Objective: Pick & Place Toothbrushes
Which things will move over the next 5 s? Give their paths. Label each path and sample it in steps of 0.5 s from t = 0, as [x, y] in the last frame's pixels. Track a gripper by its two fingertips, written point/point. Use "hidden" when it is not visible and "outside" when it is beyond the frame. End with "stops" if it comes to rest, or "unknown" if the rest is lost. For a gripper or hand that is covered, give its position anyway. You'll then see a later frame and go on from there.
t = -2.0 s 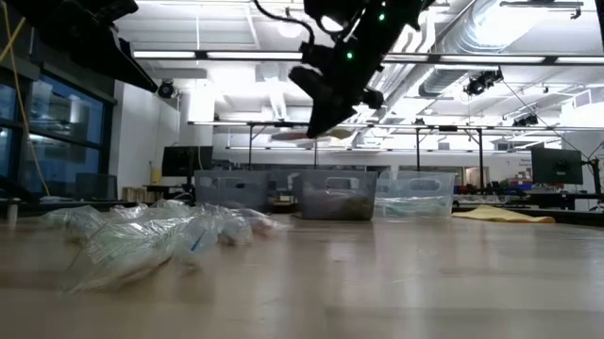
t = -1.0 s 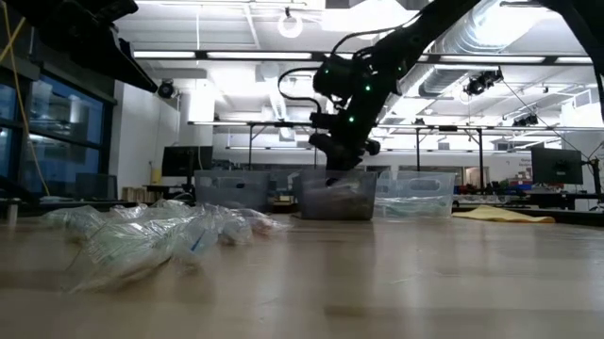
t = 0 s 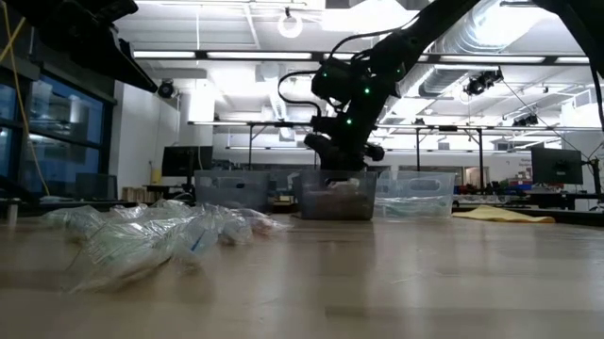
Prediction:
wrapped orange toothbrush: [255, 222] [255, 222] [255, 222] [255, 222] [255, 222] [261, 223] [281, 213] [308, 165] [325, 178] [336, 187] [335, 186]
wrapped blue toothbrush: [219, 224] [219, 224] [219, 224] [219, 224] [219, 224] [220, 225] [236, 225] stops
robot's right gripper: [322, 187]/[333, 187] [320, 147]/[335, 150] [306, 122]/[321, 128] [257, 180]/[279, 178] [246, 202]/[271, 201] [247, 227]/[269, 225] [260, 225]/[262, 225] [319, 147]/[320, 147] [338, 163]/[339, 163] [327, 187]/[329, 187] [322, 180]/[331, 179]

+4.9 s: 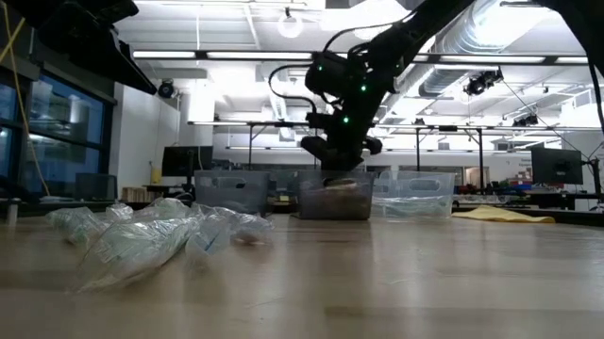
wrapped blue toothbrush: [236, 226] [236, 226] [236, 226] [236, 226] [248, 191] [260, 157] [267, 126] [254, 112] [247, 103] [253, 109] [251, 126]
robot's left gripper: [156, 92]/[151, 90] [156, 92]/[151, 90] [156, 92]/[151, 89] [154, 93]/[148, 90] [153, 93]/[146, 89] [158, 90]/[151, 84] [198, 92]/[187, 90] [218, 109]/[203, 117] [216, 119]/[206, 125] [204, 130]/[203, 131] [209, 133]/[209, 134]
robot's right gripper: [323, 186]/[329, 184] [323, 149]/[341, 151] [277, 112]/[298, 120] [230, 190]/[260, 192] [229, 221]/[249, 223] [271, 193]/[271, 193] [275, 115]/[275, 115] [254, 104]/[254, 104] [247, 98]/[247, 98] [257, 92]/[260, 94] [332, 42]/[348, 50]

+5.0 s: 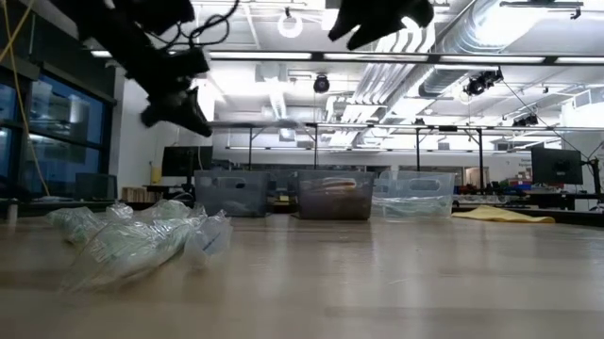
wrapped blue toothbrush: [251, 126] [243, 148] [236, 170] [230, 179] [229, 194] stops
wrapped green toothbrush: [164, 210] [164, 210] [164, 210] [164, 210] [164, 210] [164, 210] [164, 210] [164, 210] [164, 210] [170, 206] [177, 201]
wrapped green toothbrush: [79, 224] [79, 224] [79, 224] [79, 224] [79, 224] [79, 224] [79, 224] [79, 224] [79, 224] [73, 232] [66, 241]
wrapped green toothbrush: [133, 249] [133, 249] [133, 249] [133, 249] [133, 249] [133, 249] [133, 249] [133, 249] [133, 249] [216, 237] [319, 222]
wrapped blue and white toothbrush: [208, 236] [208, 236] [208, 236] [208, 236] [208, 236] [208, 236] [208, 236] [208, 236] [208, 236] [215, 236] [225, 236]
robot's left gripper: [209, 133]/[209, 134] [214, 153]/[214, 153] [220, 173]/[221, 173] [216, 179]/[218, 179] [211, 175]/[226, 170] [199, 135]/[209, 129] [161, 162]/[146, 160] [171, 196]/[152, 202] [185, 204]/[157, 212] [171, 220]/[154, 224] [147, 188]/[147, 188]
robot's right gripper: [332, 42]/[348, 50] [355, 60]/[371, 60] [357, 63]/[373, 62] [356, 62]/[373, 61] [345, 66]/[364, 71] [276, 138]/[301, 145] [373, 92]/[393, 90] [410, 73]/[427, 71] [412, 72]/[428, 71] [411, 71]/[427, 71] [399, 66]/[418, 68]

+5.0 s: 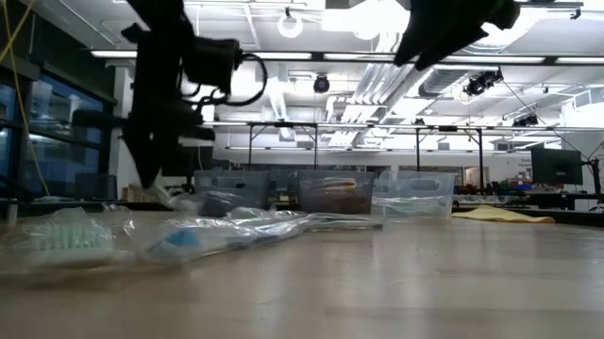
wrapped green toothbrush: [177, 201] [258, 68] [277, 53] [277, 53] [295, 58] [343, 80] [385, 107] [401, 157] [407, 172] [410, 191] [410, 195]
robot's left gripper: [147, 188]/[147, 188] [235, 93]/[234, 93] [267, 67]/[267, 67] [268, 66]/[268, 66] [268, 71]/[266, 71] [249, 77]/[243, 79] [240, 86]/[235, 85] [231, 94]/[227, 92] [229, 96]/[225, 93] [219, 104]/[215, 101] [179, 141]/[168, 140]
robot's right gripper: [399, 66]/[418, 68] [359, 97]/[383, 102] [298, 39]/[319, 50] [273, 9]/[288, 26] [286, 29]/[287, 30] [344, 71]/[345, 71] [371, 100]/[372, 100] [387, 153]/[388, 153] [393, 170]/[394, 170] [392, 170]/[397, 171] [387, 126]/[397, 129]

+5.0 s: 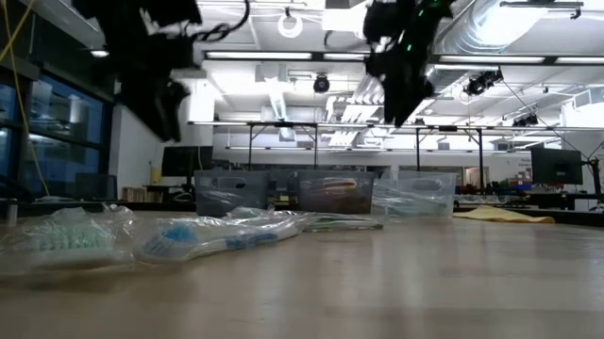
wrapped orange toothbrush: [117, 217] [117, 217] [117, 217] [117, 217] [142, 208] [201, 113] [230, 46] [231, 30] [229, 29] [276, 56] [317, 88]
robot's left gripper: [179, 141]/[168, 140] [145, 181]/[124, 180] [146, 187]/[109, 186] [127, 220]/[96, 220] [117, 216]/[114, 216] [163, 153]/[162, 153] [217, 76]/[216, 76] [224, 60]/[222, 59] [227, 63]/[220, 61] [226, 82]/[219, 82] [207, 86]/[201, 85]
robot's right gripper: [387, 126]/[397, 129] [390, 83]/[394, 96] [394, 78]/[395, 93] [396, 65]/[397, 83] [384, 72]/[386, 90] [331, 120]/[345, 129] [270, 68]/[293, 85] outside/[258, 12] outside/[233, 6] [254, 39]/[255, 39] [312, 93]/[313, 93]

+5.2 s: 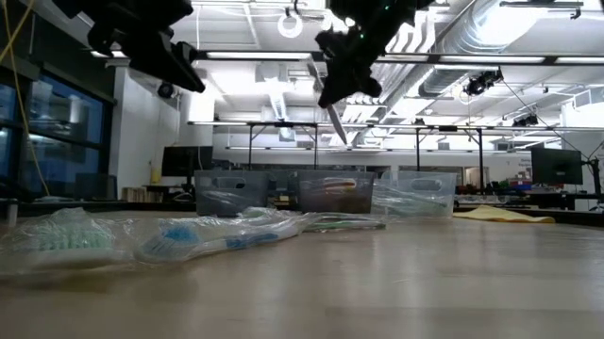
wrapped orange toothbrush: [327, 100] [327, 142] [322, 161] [313, 182] [310, 188] stops
wrapped green toothbrush: [322, 222] [322, 222] [322, 222] [322, 222] [322, 222] [322, 222] [322, 222] [324, 223] [341, 206] [369, 177] [396, 167]
robot's left gripper: [203, 90]/[197, 89] [201, 92]/[195, 90] [198, 95]/[191, 93] [195, 97]/[189, 95] [191, 101]/[184, 99] [167, 118]/[160, 115] stops
robot's right gripper: [318, 106]/[319, 106] [318, 142]/[318, 142] [321, 166]/[322, 167] [316, 171]/[322, 174] [318, 139]/[330, 146] [333, 134]/[333, 139] [351, 203]/[344, 198] [355, 230]/[347, 224] [353, 219]/[352, 219] [394, 132]/[394, 132] [398, 165]/[399, 165]

